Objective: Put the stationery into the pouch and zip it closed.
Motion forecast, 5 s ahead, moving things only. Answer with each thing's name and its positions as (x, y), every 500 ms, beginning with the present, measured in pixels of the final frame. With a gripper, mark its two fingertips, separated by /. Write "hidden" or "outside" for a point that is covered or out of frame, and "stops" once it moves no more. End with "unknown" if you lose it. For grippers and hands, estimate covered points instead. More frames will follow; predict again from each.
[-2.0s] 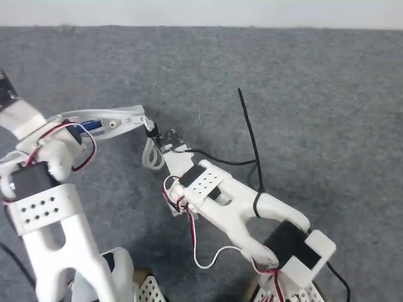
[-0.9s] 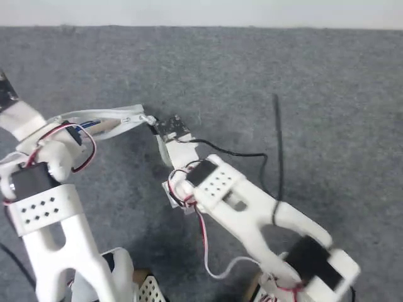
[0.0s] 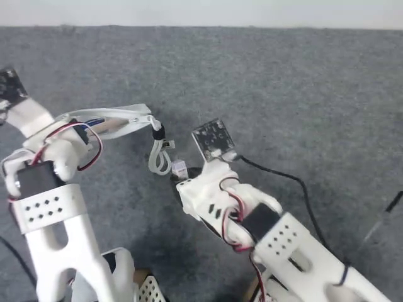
translucent mesh zipper pouch: (106, 125) (129, 123) (153, 129) (163, 131) (164, 132) (164, 134) (165, 133) (167, 131) (167, 131) (158, 131) (139, 131)
small lavender eraser: (179, 170) (184, 161) (194, 153) (186, 151) (170, 146) (165, 135) (165, 139) (174, 147) (174, 145) (166, 143) (147, 139)
left gripper: (68, 130)/(72, 128) (92, 127)/(97, 126) (112, 128)/(117, 127) (120, 128)/(125, 127) (120, 128)/(125, 127) (121, 130)/(126, 129) (122, 130)/(127, 129) (124, 131)/(129, 130) (123, 131)/(128, 130) (114, 131)/(119, 130) (96, 132)/(101, 130)
right gripper: (172, 176)/(187, 169) (175, 166)/(193, 158) (183, 158)/(206, 150) (174, 156)/(195, 144) (159, 150)/(176, 138) (157, 139)/(171, 128) (157, 143)/(169, 127) (162, 149)/(181, 125) (169, 159)/(188, 135) (181, 169)/(200, 146) (177, 169)/(196, 148)

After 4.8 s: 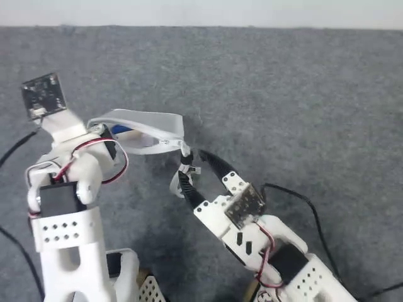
translucent mesh zipper pouch: (140, 131) (137, 131) (137, 131) (137, 131) (137, 131) (137, 131) (138, 131) (141, 131) (155, 129) (187, 133) (227, 141)
left gripper: (97, 132)/(102, 130) (94, 132)/(100, 130) (94, 132)/(100, 130) (94, 132)/(100, 130) (94, 132)/(100, 130) (94, 132)/(100, 130) (95, 132)/(100, 130) (95, 131)/(110, 125) (115, 124)/(143, 125) (148, 121)/(182, 131) (181, 123)/(217, 138)
right gripper: (178, 171)/(199, 150) (174, 167)/(193, 146) (176, 163)/(194, 145) (175, 161)/(193, 144) (174, 160)/(193, 143) (175, 158)/(191, 144) (177, 159)/(188, 151) (173, 181)/(182, 173) (173, 197)/(180, 188) (180, 193)/(188, 185) (190, 182)/(200, 174)

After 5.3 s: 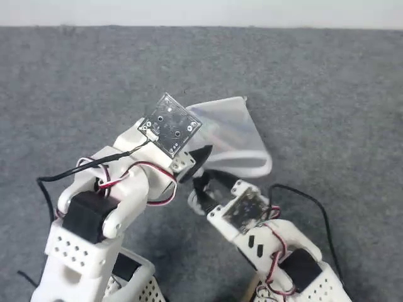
translucent mesh zipper pouch: (227, 137) (236, 127) (239, 130) (242, 137) (242, 146) (241, 159) (237, 147) (233, 141) stops
left gripper: (174, 125)/(213, 145) (166, 133)/(198, 157) (171, 141)/(203, 164) (181, 148)/(215, 171) (194, 155)/(224, 183) (209, 162)/(230, 198) (217, 162)/(226, 180) (214, 158)/(223, 167) stops
right gripper: (194, 178)/(205, 169) (219, 161)/(230, 154) (226, 163)/(237, 155) (232, 168)/(242, 161) (233, 180)/(242, 171) (230, 197)/(239, 185) (234, 186)/(241, 177) (254, 154)/(264, 147) (258, 159)/(271, 151) (242, 178)/(262, 160) (223, 180)/(243, 162)

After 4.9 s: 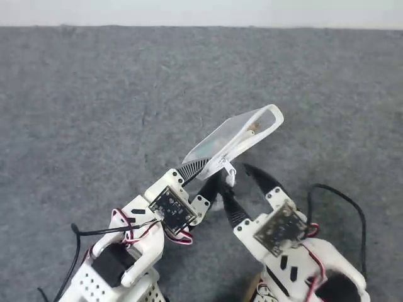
translucent mesh zipper pouch: (232, 141) (232, 140) (232, 141) (232, 141) (233, 141) (234, 142) (236, 141) (238, 141) (238, 139) (224, 123) (192, 108)
left gripper: (213, 158)/(222, 167) (212, 157)/(222, 166) (213, 158)/(222, 167) (214, 158)/(223, 167) (215, 158)/(223, 167) (216, 159)/(224, 167) (218, 159)/(224, 168) (220, 160)/(225, 168) (216, 158)/(221, 166) (195, 146)/(204, 151) (163, 134)/(175, 134)
right gripper: (221, 183)/(243, 164) (229, 169)/(242, 157) (239, 162)/(251, 150) (250, 154)/(260, 144) (259, 149)/(269, 139) (269, 144)/(280, 134) (282, 134)/(296, 124) (296, 123)/(312, 115) (295, 124)/(316, 116) (268, 132)/(300, 125) (239, 143)/(266, 131)

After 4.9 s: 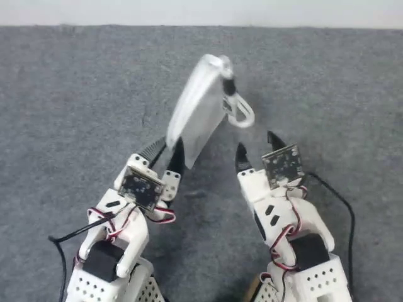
translucent mesh zipper pouch: (198, 109) (169, 106) (150, 107) (134, 117) (119, 147) (116, 153) stops
left gripper: (169, 135)/(181, 136) (138, 130)/(150, 127) (125, 129)/(147, 124) (107, 129)/(137, 119) (100, 129)/(132, 121) (102, 127)/(115, 124) (117, 123)/(122, 123) (133, 124)/(148, 124) (140, 131)/(163, 130) (143, 145)/(165, 145) (145, 165)/(167, 165)
right gripper: (241, 142)/(269, 131) (231, 147)/(257, 133) (221, 153)/(246, 137) (221, 153)/(245, 137) (220, 153)/(245, 137) (223, 150)/(235, 141) (233, 141)/(238, 139) (241, 136)/(245, 135) (241, 139)/(245, 138) (248, 156)/(252, 155) (262, 182)/(266, 180)

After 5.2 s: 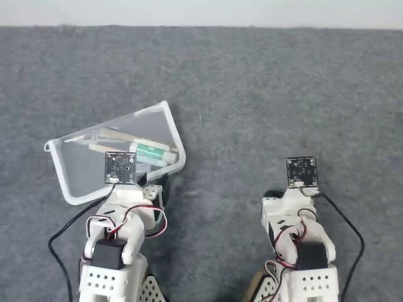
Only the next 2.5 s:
left gripper: (146, 173)/(167, 173) (145, 187)/(167, 188) (145, 190)/(167, 191) (144, 190)/(152, 191) (144, 190)/(148, 191) (144, 190)/(148, 191)
right gripper: (267, 192)/(271, 191) (269, 203)/(272, 202) stops

